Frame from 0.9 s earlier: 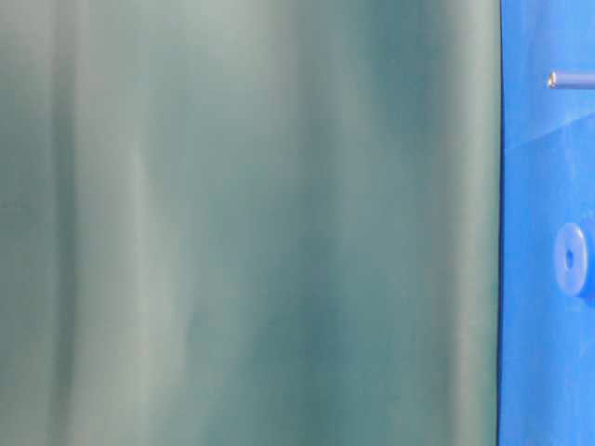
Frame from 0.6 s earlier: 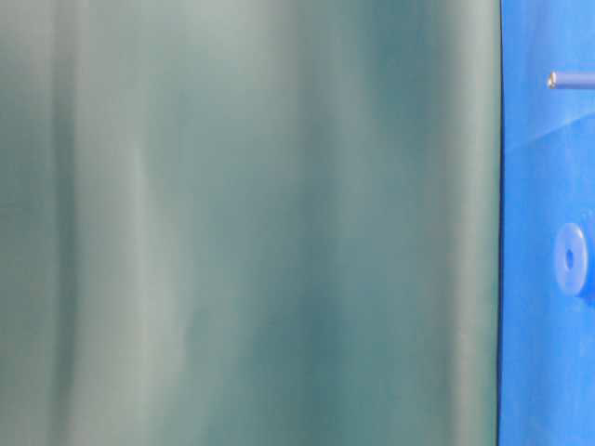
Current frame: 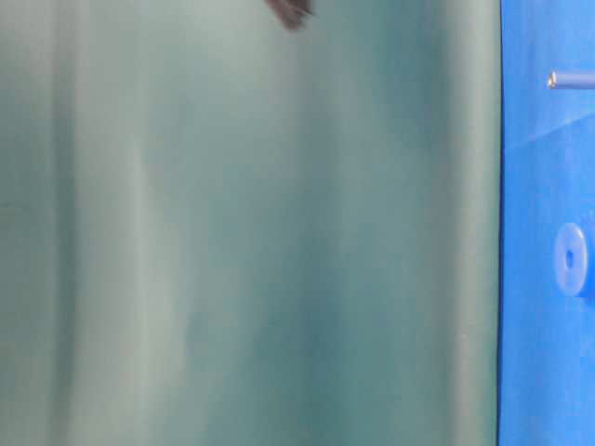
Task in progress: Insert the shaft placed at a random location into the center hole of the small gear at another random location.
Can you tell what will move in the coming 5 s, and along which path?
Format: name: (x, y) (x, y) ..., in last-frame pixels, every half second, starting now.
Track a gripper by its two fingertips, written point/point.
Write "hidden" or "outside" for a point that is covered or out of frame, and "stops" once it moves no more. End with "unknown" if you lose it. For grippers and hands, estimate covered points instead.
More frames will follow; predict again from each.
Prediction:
light blue shaft with metal tip: (587, 81) (587, 81) (587, 81) (587, 81) (558, 81) (509, 83) (491, 155) (484, 225) (500, 264) (542, 263) (573, 264)
black robot gripper: (305, 19)/(294, 26) (482, 87)/(449, 89) (575, 96)/(535, 91) (568, 94)/(546, 93) (529, 93)/(521, 95) (480, 95)/(473, 97) (462, 169)/(456, 170) (456, 239)/(450, 238) (472, 279)/(466, 277) (513, 282)/(508, 279) (546, 281)/(540, 279)

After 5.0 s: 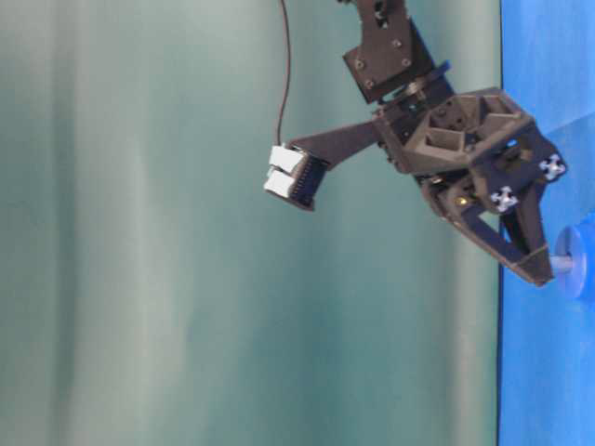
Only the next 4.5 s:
light blue shaft with metal tip: (573, 264) hidden hidden hidden (590, 261) stops
black robot gripper: (546, 282)/(540, 279) (566, 279)/(561, 276) (554, 282)/(545, 274) (542, 286)/(530, 272) (464, 282)/(455, 268) (401, 270)/(395, 258) (399, 172)/(382, 169) (382, 118)/(366, 123) stops

